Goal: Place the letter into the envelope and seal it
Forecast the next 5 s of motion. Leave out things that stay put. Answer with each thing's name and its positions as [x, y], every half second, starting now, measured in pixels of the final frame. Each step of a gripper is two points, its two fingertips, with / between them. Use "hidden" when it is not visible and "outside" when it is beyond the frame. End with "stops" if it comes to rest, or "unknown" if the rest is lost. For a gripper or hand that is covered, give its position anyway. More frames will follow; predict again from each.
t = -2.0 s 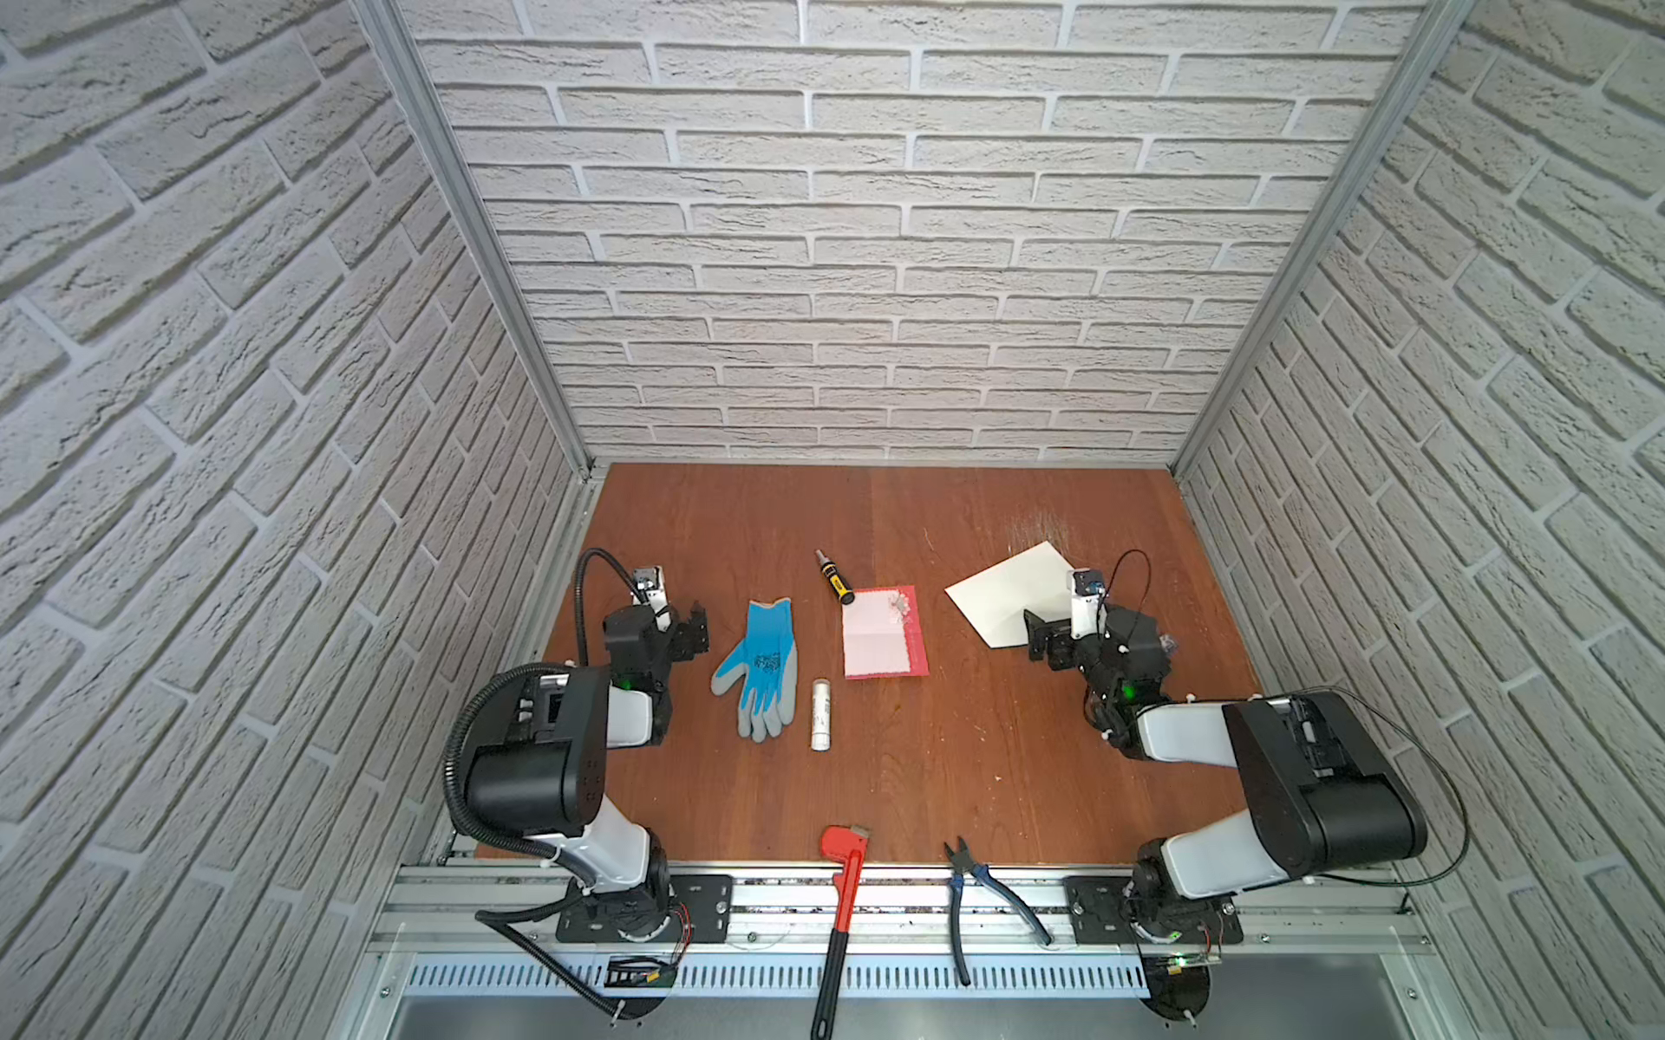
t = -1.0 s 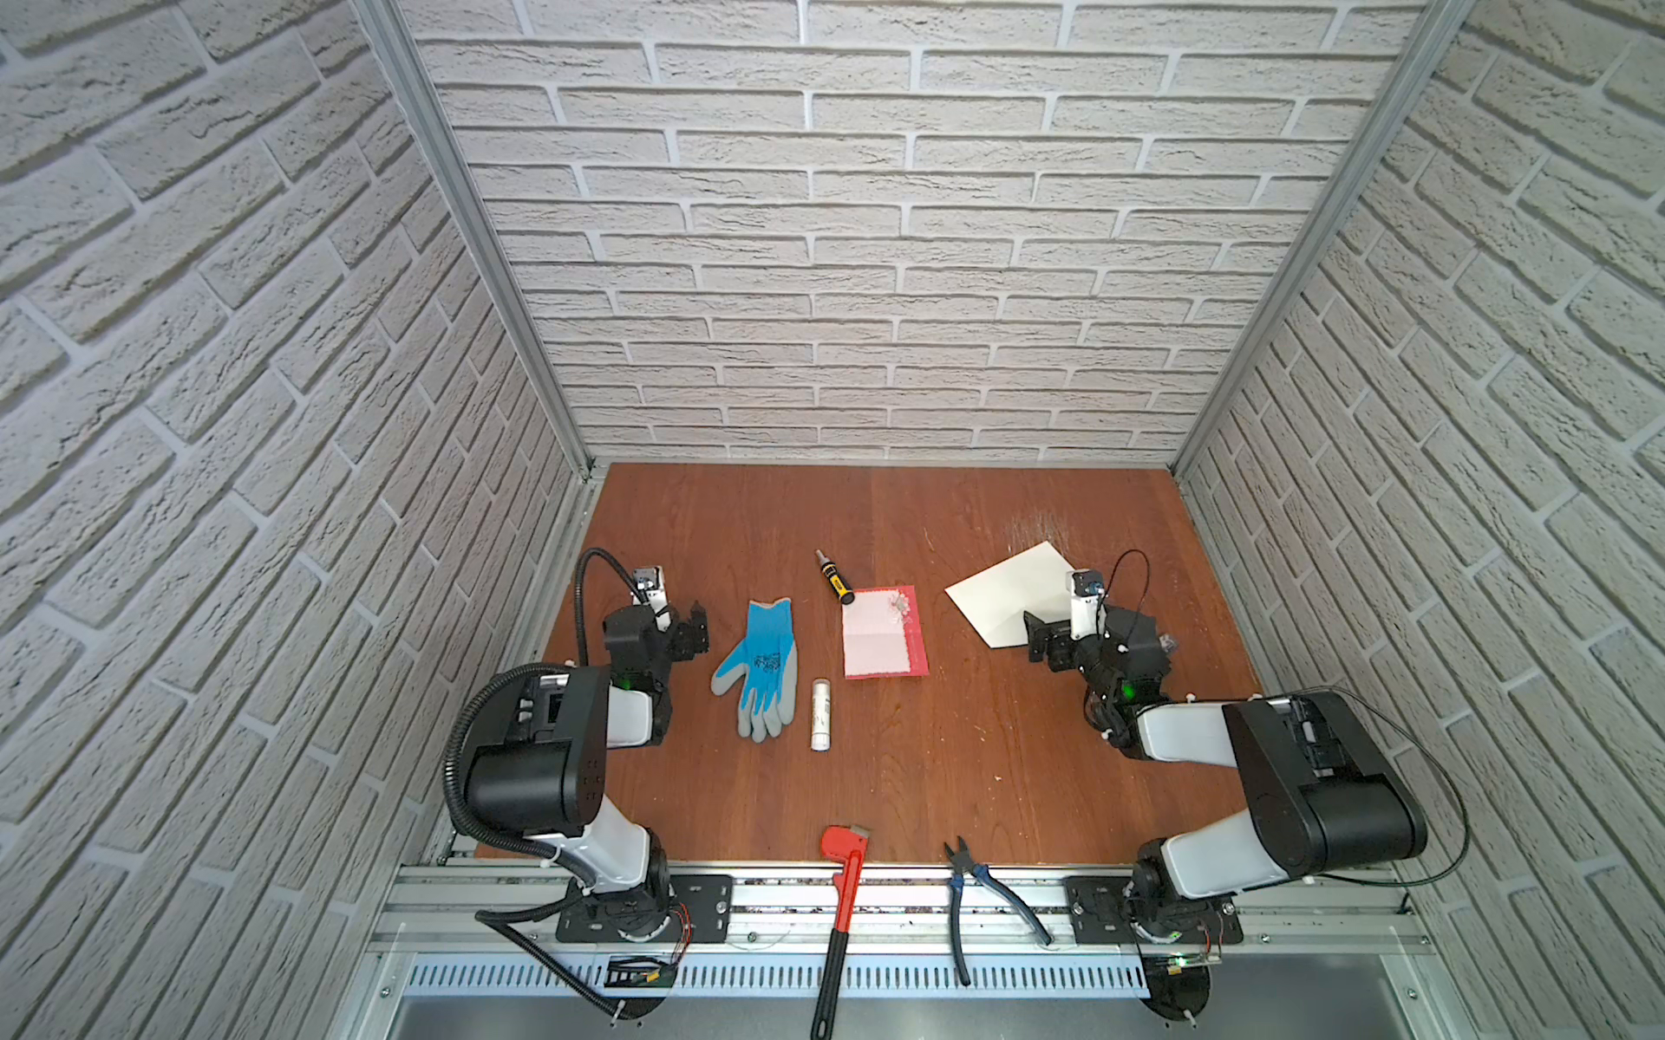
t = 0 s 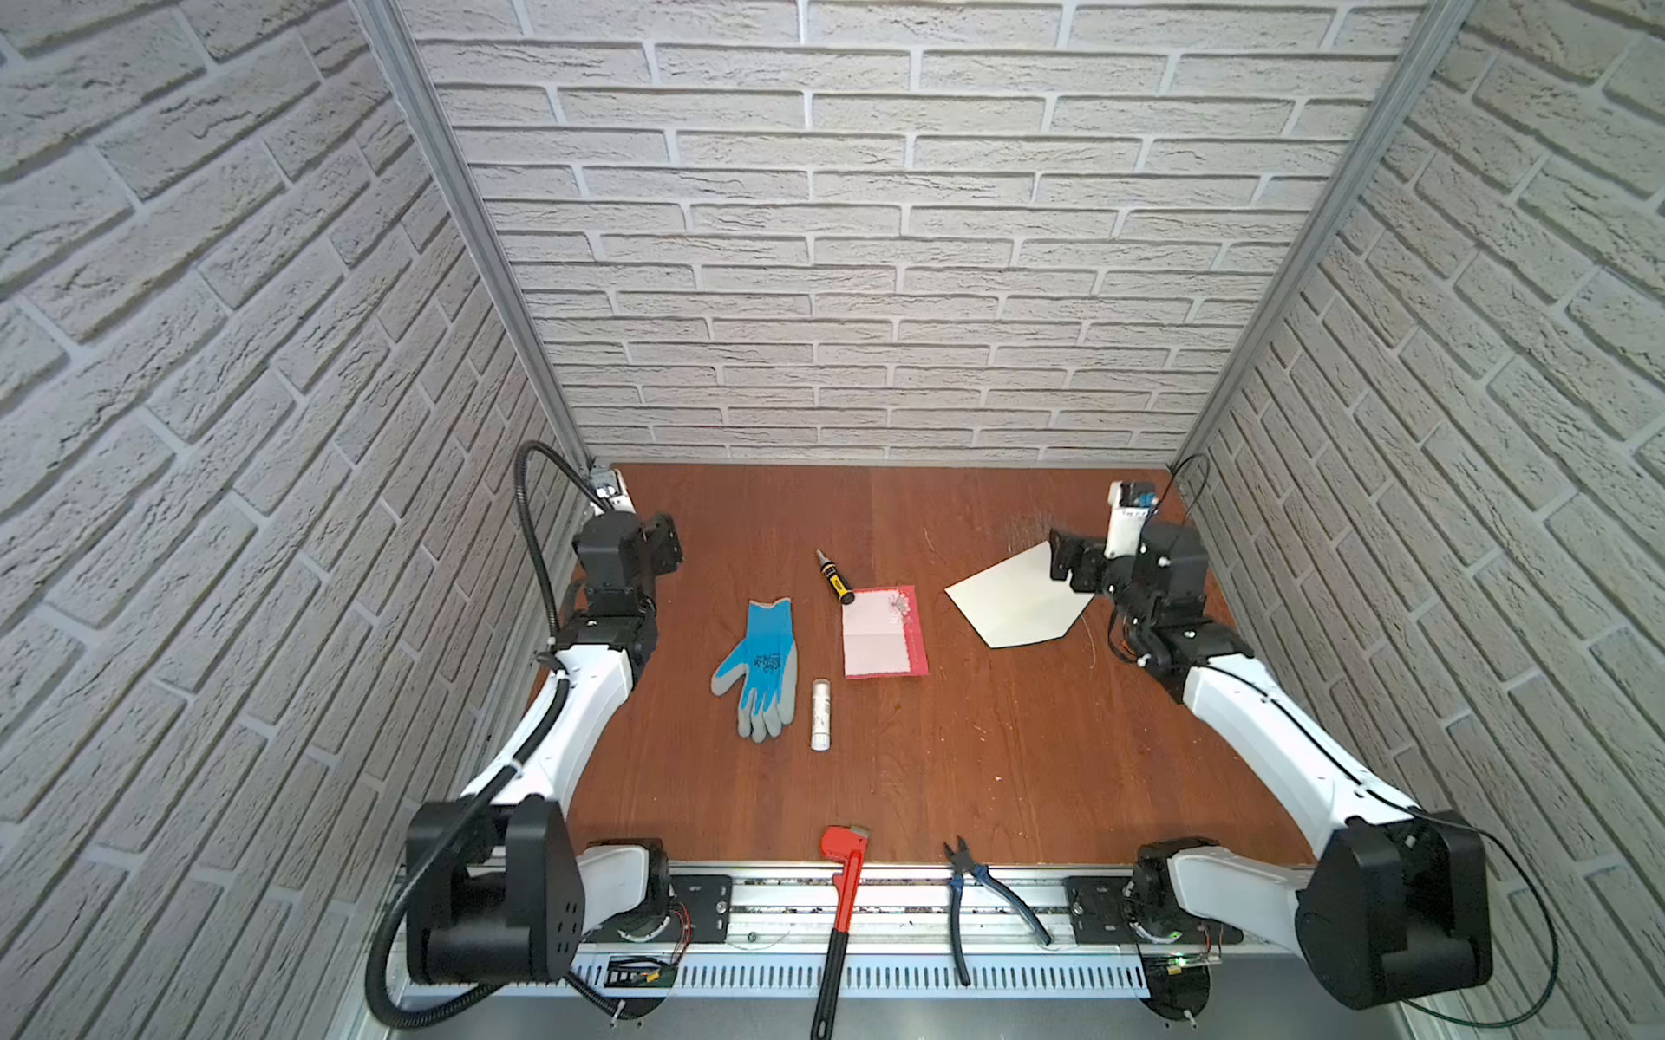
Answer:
red-bordered letter paper: [882, 632] [882, 632] [882, 632] [882, 632] [881, 632] [877, 632] [878, 633] [898, 646] [938, 630] [965, 652] [955, 689]
left gripper: [671, 517]/[648, 523] [718, 606]/[715, 627] [747, 637]/[754, 668] [758, 634]/[766, 665] [760, 634]/[771, 663] [762, 634]/[773, 663] [762, 634]/[772, 663] [755, 633]/[765, 662] [771, 653]/[765, 679] [802, 673]/[788, 698] [858, 712]/[820, 720]
right gripper: [1054, 533]/[1077, 541] [926, 632]/[947, 614] [911, 660]/[931, 637] [894, 656]/[918, 634] [889, 638]/[918, 624] [887, 632]/[915, 622] [894, 642]/[904, 636] [919, 669]/[924, 664] [963, 648]/[968, 643] [988, 665]/[993, 660] [981, 697]/[986, 692]

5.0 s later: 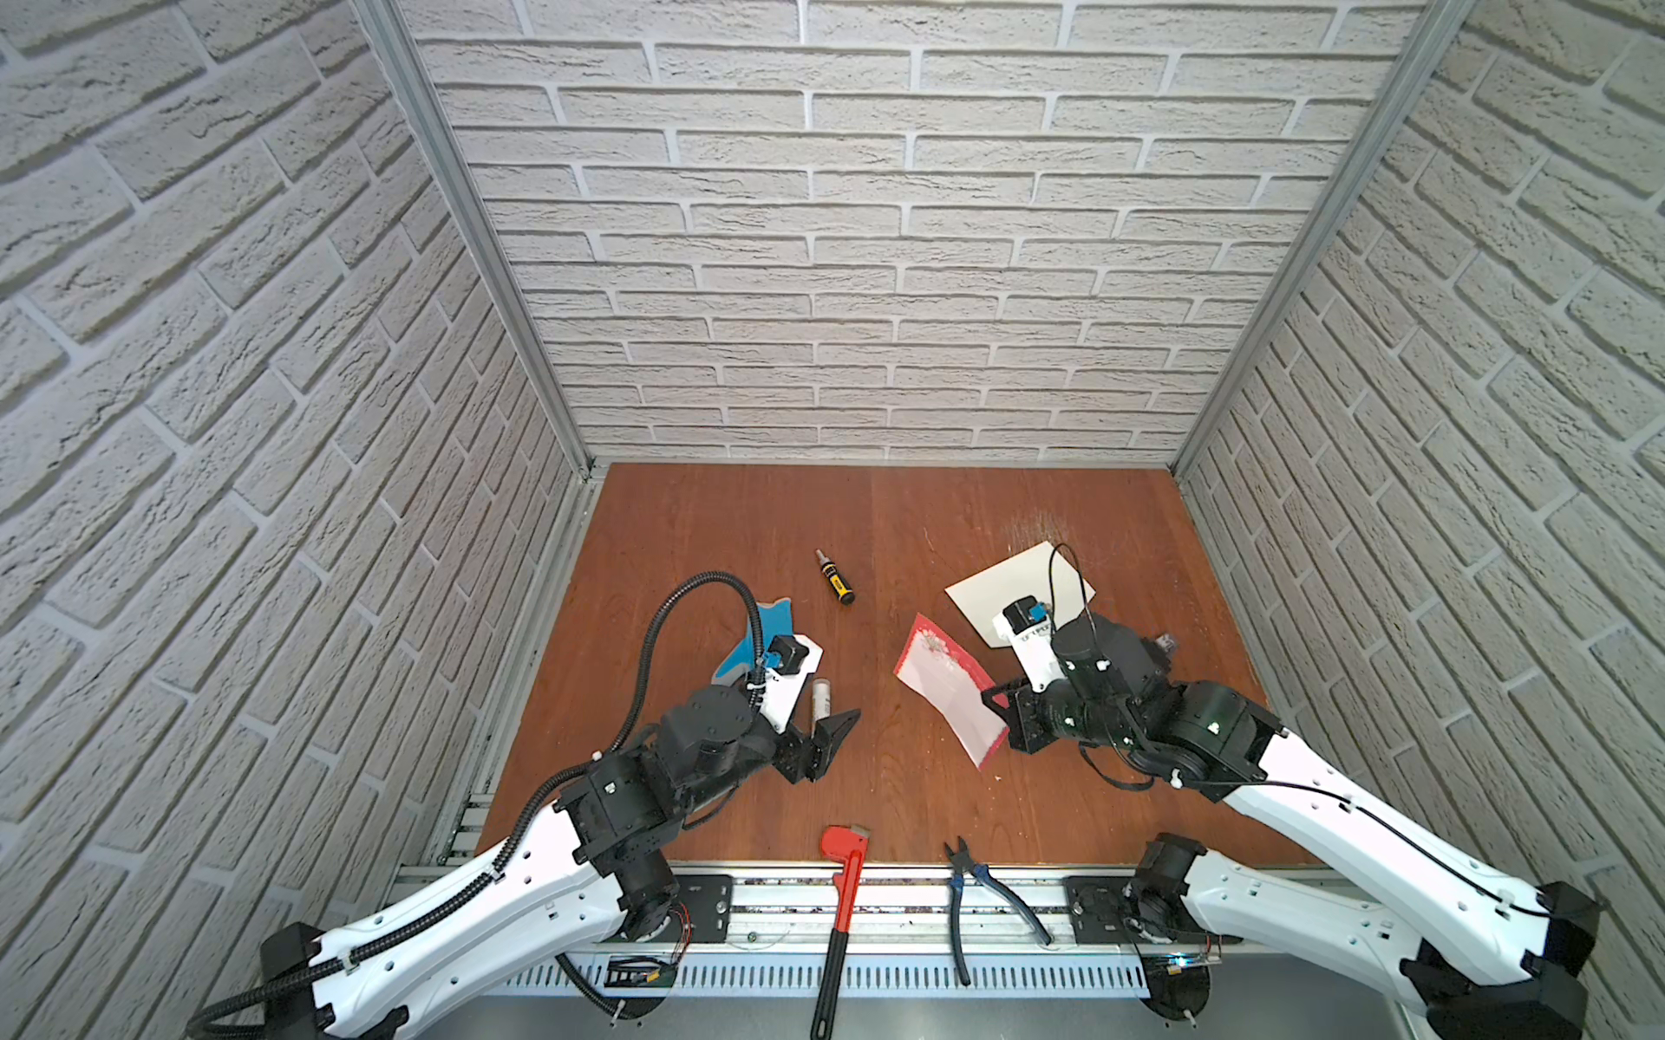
red-bordered letter paper: [955, 689] [921, 705] [905, 710] [897, 699] [884, 658] [890, 647] [900, 658] [895, 654] [910, 625] stops
left gripper: [858, 712]/[820, 720] [866, 692]/[832, 705] [882, 707]/[848, 707] [873, 692]/[868, 692] [853, 668]/[848, 666] [861, 653]/[856, 650] [869, 663]/[864, 660] [867, 667]/[862, 662] [844, 658]/[811, 629] [805, 619]/[785, 607] [837, 625]/[833, 604]
right gripper: [981, 697]/[986, 692] [952, 707]/[957, 702] [939, 710]/[944, 705] [940, 708]/[951, 695] [955, 712]/[983, 676] [944, 689]/[981, 655] [937, 684]/[970, 658] [938, 680]/[953, 668] [951, 668]/[956, 663] stops

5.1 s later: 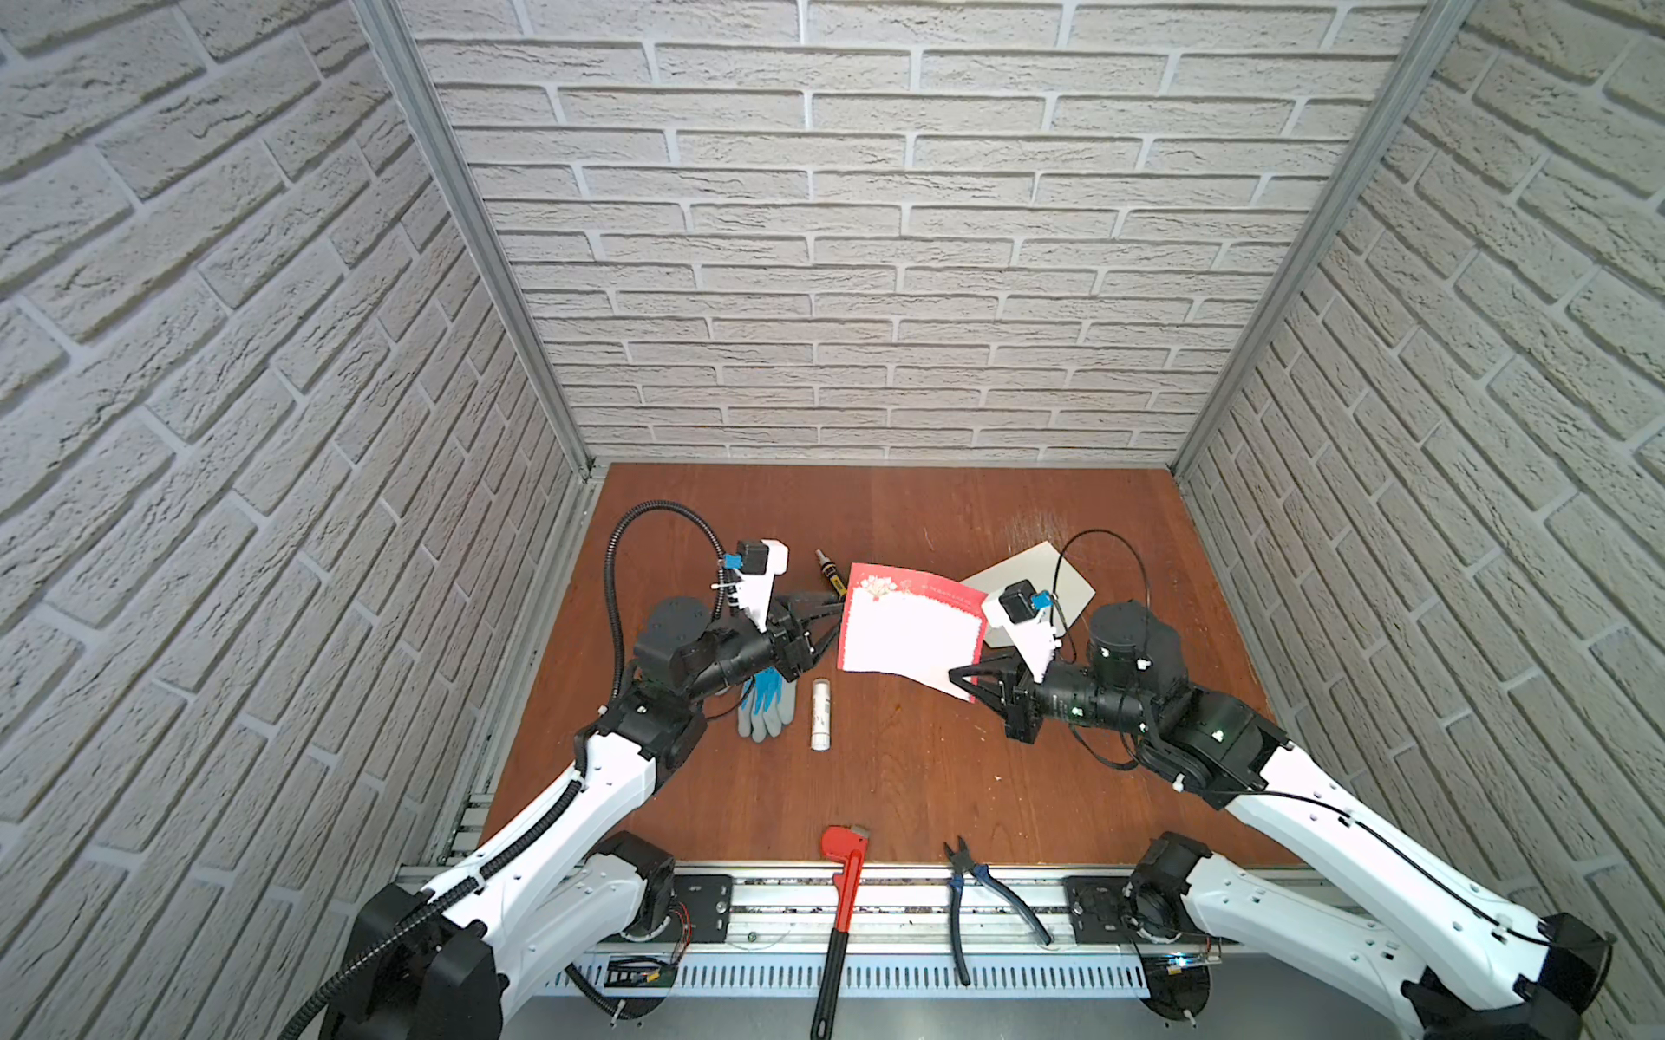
red-bordered letter paper: [911, 627] [905, 655] [908, 655] [914, 654] [917, 652] [918, 650] [916, 650] [898, 647] [900, 680] [900, 695] [903, 706]
left gripper: [843, 627]/[843, 603] [869, 645]/[856, 614] [871, 666]/[853, 629] [881, 675]/[861, 636] [896, 671]/[878, 636] [900, 658]/[889, 634] [900, 646]/[896, 634] [885, 647]/[883, 642] [893, 686]/[891, 679] [897, 698]/[894, 691] [904, 712]/[898, 697]
right gripper: [950, 676]/[955, 671] [944, 666]/[950, 660] [944, 658]/[950, 653] [939, 661]/[944, 656] [929, 666]/[935, 660] [931, 672]/[939, 659] [940, 683]/[951, 656] [953, 684]/[976, 652] [944, 716]/[958, 676] [925, 717]/[938, 679] [921, 712]/[930, 688]

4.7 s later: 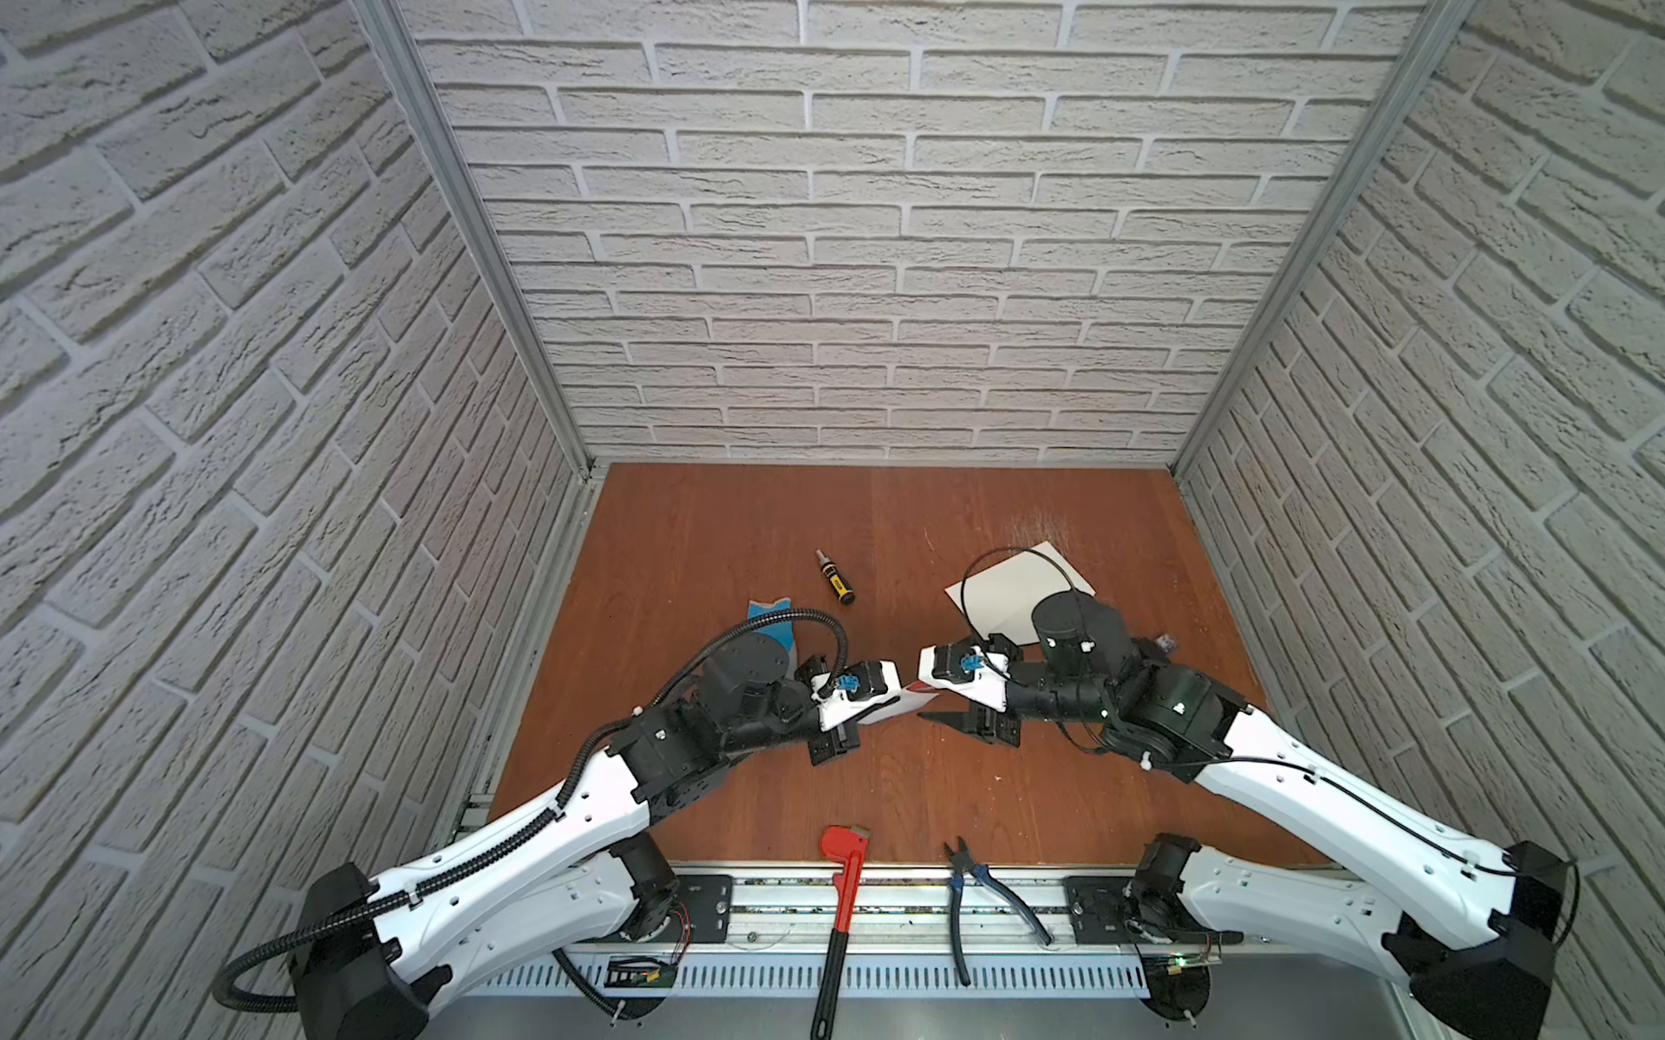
red-bordered letter paper: [900, 699] [906, 711] [912, 722] [918, 728] [924, 733] [924, 731] stops
left gripper: [898, 702]/[895, 694] [910, 720]/[901, 700] [922, 731]/[907, 705] [935, 724]/[916, 705] [946, 718]/[924, 706] [936, 723]/[927, 715] [930, 727]/[923, 721] [925, 733]/[920, 728] [910, 733]/[905, 728] [901, 735]/[898, 730] [896, 736]/[893, 731]
right gripper: [916, 712]/[926, 681] [926, 711]/[934, 695] [935, 712]/[940, 706] [937, 719]/[942, 714] [939, 725]/[944, 720] [942, 725]/[947, 720] [946, 724]/[951, 718] [950, 723]/[955, 717] [952, 720]/[957, 715] [957, 720]/[962, 715] [966, 720]/[972, 715]

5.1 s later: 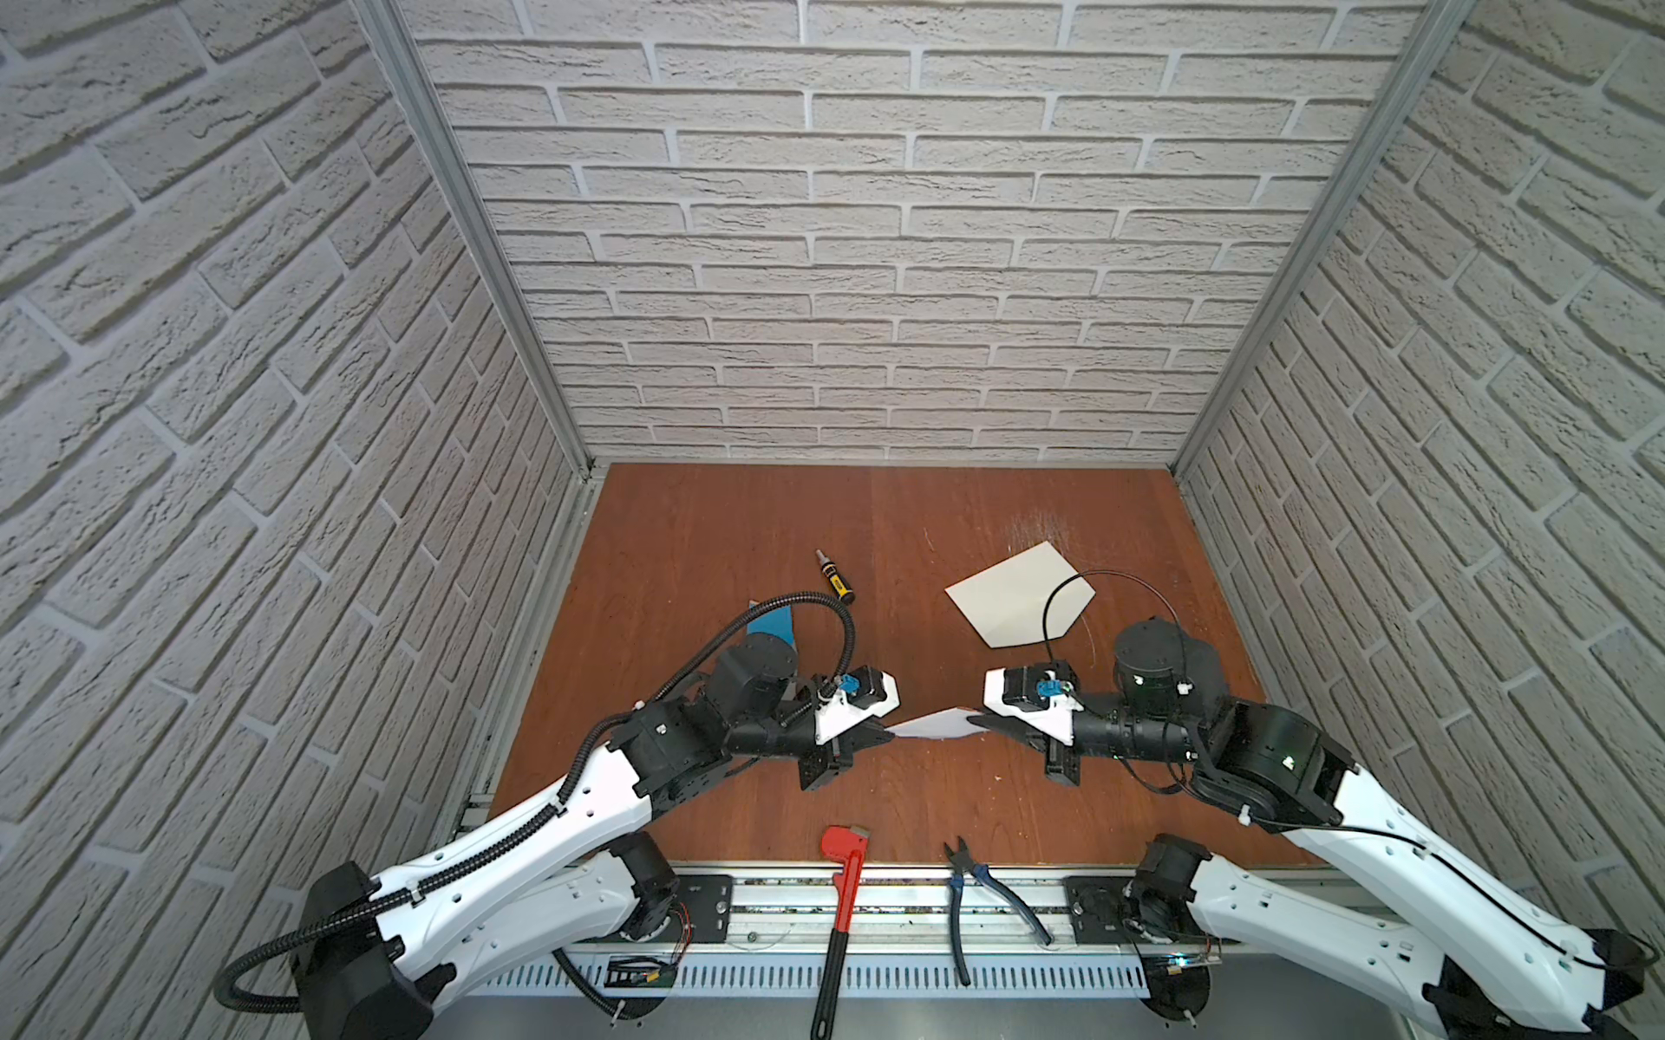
red-bordered letter paper: [937, 725] [930, 728] [920, 726] [916, 696] [864, 660] [844, 638] [866, 653] [871, 660] [877, 671] stops
left gripper: [895, 736]/[892, 731] [906, 742]/[886, 720] [918, 729]/[909, 720] [902, 707]/[897, 701] [854, 674]/[848, 671] [843, 648]/[838, 646] [869, 658]/[864, 653] [877, 668]/[871, 663] [874, 679]/[869, 671] [881, 663]/[869, 643] [882, 638]/[863, 626]
right gripper: [968, 720]/[973, 715] [959, 725]/[964, 719] [951, 721]/[956, 718] [958, 720]/[976, 670] [962, 700]/[994, 661] [971, 677]/[1004, 658] [989, 655]/[1017, 647] [1009, 655]/[1035, 645] [1017, 650]/[1043, 642] [1024, 646]/[1050, 638] [1032, 645]/[1053, 622]

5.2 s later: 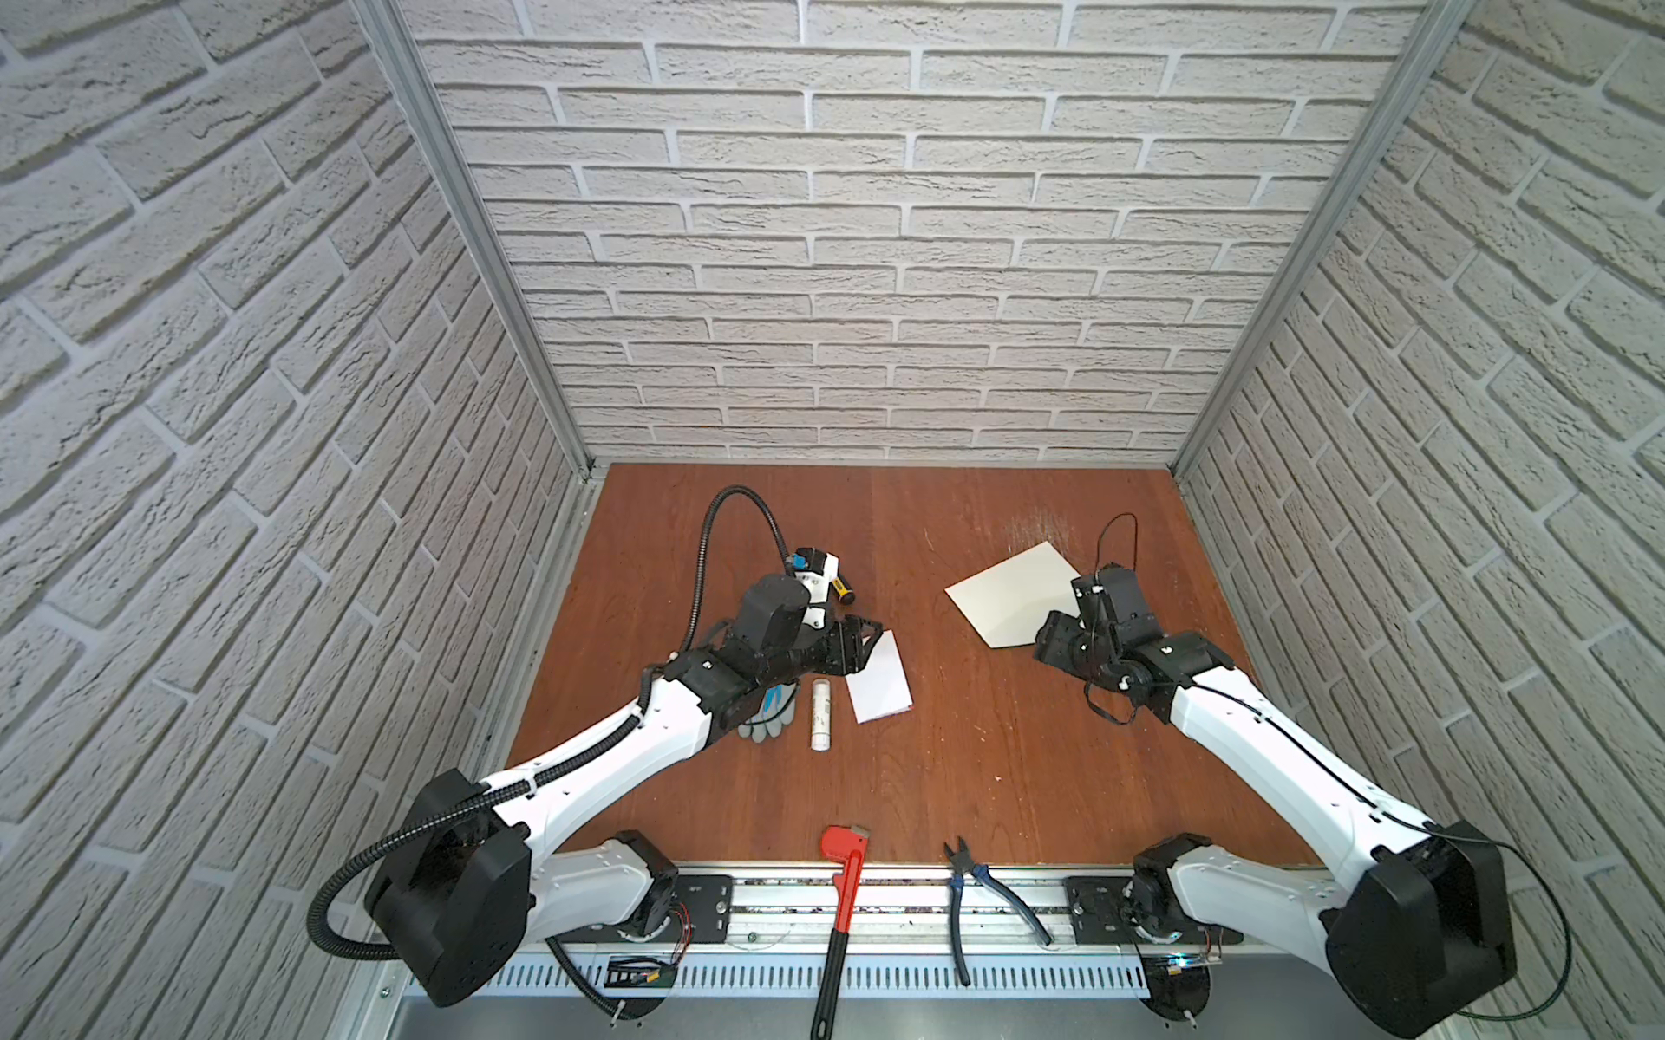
cream envelope: [1020, 595] [1020, 595] [1019, 595] [1017, 593] [1019, 599] [1041, 635] [1006, 707] [982, 725] [969, 720] stops
left gripper: [882, 629]/[861, 621] [890, 632]/[869, 627] [900, 632]/[880, 630] [903, 637]/[882, 632] [900, 639]/[878, 635] [875, 658]/[852, 655] [844, 674]/[824, 674] stops
right gripper: [1035, 645]/[1054, 616] [1043, 647]/[1067, 619] [1045, 629]/[1071, 610] [1043, 614]/[1063, 601] [1065, 615]/[1075, 608] [1081, 635]/[1088, 628] [1053, 694]/[1058, 688] [1029, 706]/[1034, 701] [1016, 700]/[1021, 695] [1001, 688]/[1013, 670] [983, 666]/[999, 642]

